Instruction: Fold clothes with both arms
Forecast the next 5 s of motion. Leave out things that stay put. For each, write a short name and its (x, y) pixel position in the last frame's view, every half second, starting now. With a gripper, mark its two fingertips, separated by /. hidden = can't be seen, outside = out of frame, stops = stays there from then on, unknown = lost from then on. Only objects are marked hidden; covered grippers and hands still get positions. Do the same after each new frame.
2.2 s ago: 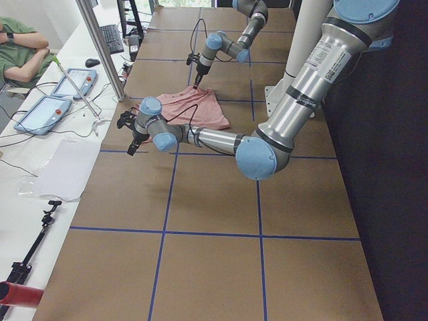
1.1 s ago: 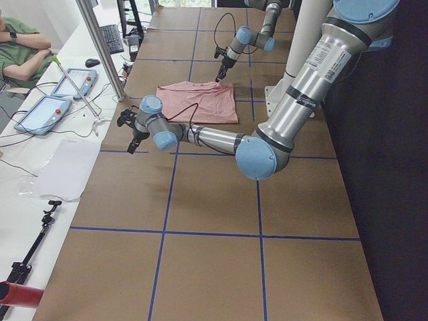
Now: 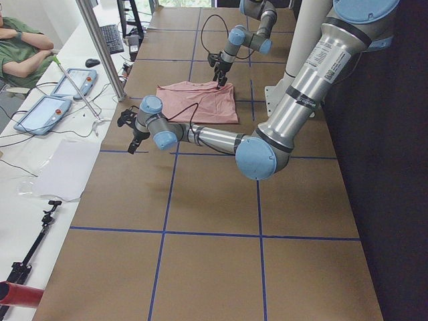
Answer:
robot's left gripper: (132, 153)/(141, 140) (132, 152)/(141, 139) (132, 152)/(142, 139) (132, 152)/(142, 139) (132, 152)/(142, 139) (133, 152)/(142, 139) (133, 152)/(142, 139) (133, 152)/(142, 139) (144, 141)/(151, 126) (186, 128)/(189, 112) (216, 124)/(215, 113)
robot's right gripper: (217, 89)/(214, 82) (215, 89)/(214, 86) (216, 90)/(215, 88) (218, 91)/(217, 88) (218, 90)/(218, 90) (217, 88)/(217, 88) (219, 82)/(219, 82) (220, 84)/(219, 81) (223, 80)/(220, 73) (224, 72)/(224, 67) (222, 71)/(223, 67)

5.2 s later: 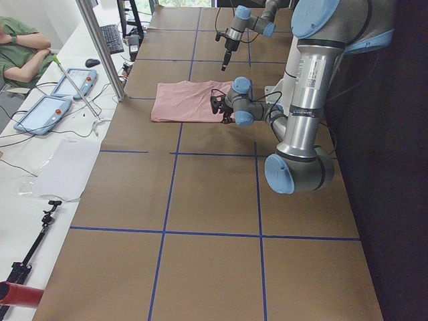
robot's left gripper: (222, 123)/(220, 113) (230, 120)/(228, 111) (234, 122)/(232, 114) (237, 122)/(236, 114) (238, 121)/(237, 115) (237, 117)/(237, 117) stops
robot's right gripper: (222, 71)/(223, 67) (222, 71)/(223, 67) (222, 71)/(223, 67) (222, 71)/(223, 67) (222, 71)/(223, 67) (223, 72)/(224, 68) (225, 80)/(230, 76) (229, 86)/(234, 83) (230, 89)/(235, 85) (228, 91)/(233, 87) (229, 92)/(233, 88)

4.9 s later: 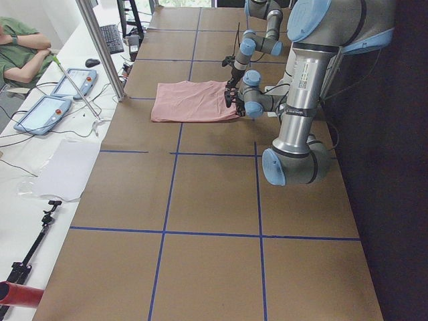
pink shirt: (195, 102) (195, 102) (195, 102) (202, 100) (209, 99) (213, 99) (211, 102) (210, 105) stops
robot's left gripper: (237, 114)/(237, 114) (237, 114)/(237, 114) (237, 114)/(237, 113) (237, 113)/(237, 112) (247, 92)/(247, 92) (250, 82)/(250, 81) (229, 91)/(229, 90) (215, 103)/(215, 103) (208, 114)/(208, 114) (205, 117)/(205, 116) (198, 117)/(200, 106)
robot's right gripper: (228, 92)/(233, 88) (229, 92)/(232, 88) (229, 90)/(230, 89) (229, 89)/(229, 89) (234, 74)/(234, 74) (237, 64)/(237, 64) (217, 75)/(217, 74) (206, 83)/(207, 83) (201, 88)/(202, 88) (200, 89)/(201, 88) (198, 91)/(202, 85)

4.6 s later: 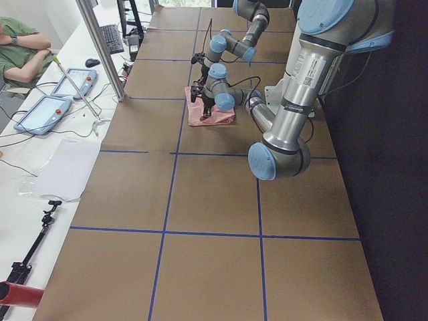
robot's left gripper: (204, 116)/(204, 115) (197, 118)/(199, 105) (196, 118)/(199, 104) (196, 118)/(199, 104) (196, 118)/(199, 104) (203, 119)/(205, 106) (207, 120)/(207, 108) (197, 130)/(198, 119) (175, 138)/(179, 127) (175, 131)/(177, 120) (182, 128)/(182, 123)
robot's right gripper: (199, 90)/(201, 88) (200, 92)/(204, 84) (209, 99)/(208, 89) (203, 100)/(202, 89) (181, 93)/(181, 81) (172, 83)/(173, 72) stops

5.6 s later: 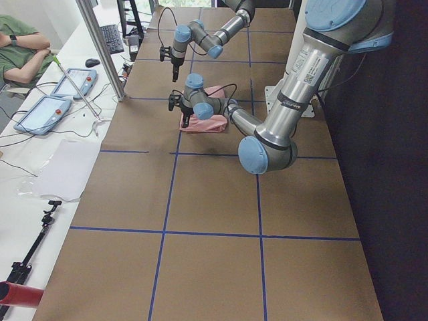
robot's left gripper: (184, 128)/(185, 122) (188, 129)/(188, 125) (189, 129)/(189, 129) (188, 132)/(188, 132) (186, 133)/(186, 131) (182, 133)/(185, 122) (182, 134)/(185, 121) stops
robot's right gripper: (174, 82)/(174, 71) (175, 81)/(175, 71) (175, 81)/(175, 71) (175, 81)/(175, 71) (177, 83)/(177, 73) (185, 94)/(185, 86) (189, 96)/(189, 88) (190, 96)/(190, 94) (191, 97)/(191, 94) (190, 95)/(190, 95) (188, 93)/(188, 93)

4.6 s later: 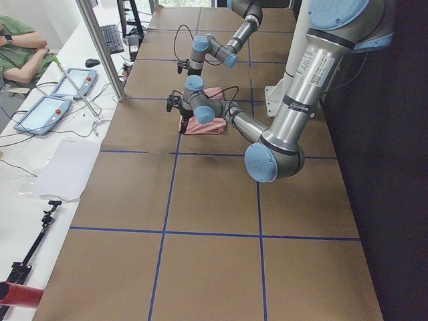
robot's left gripper: (182, 133)/(185, 120) (182, 131)/(185, 118) (183, 130)/(186, 116) (186, 129)/(191, 116) (168, 154)/(180, 141) (163, 199)/(178, 182) (172, 231)/(184, 209) (194, 239)/(202, 215) (199, 246)/(206, 222) (192, 241)/(199, 217) (191, 239)/(197, 215)
robot's right gripper: (190, 95)/(190, 95) (188, 93)/(188, 92) (185, 91)/(185, 87) (184, 64)/(183, 55) (194, 25)/(191, 18) (211, 11)/(210, 5) (220, 8)/(220, 2) stops

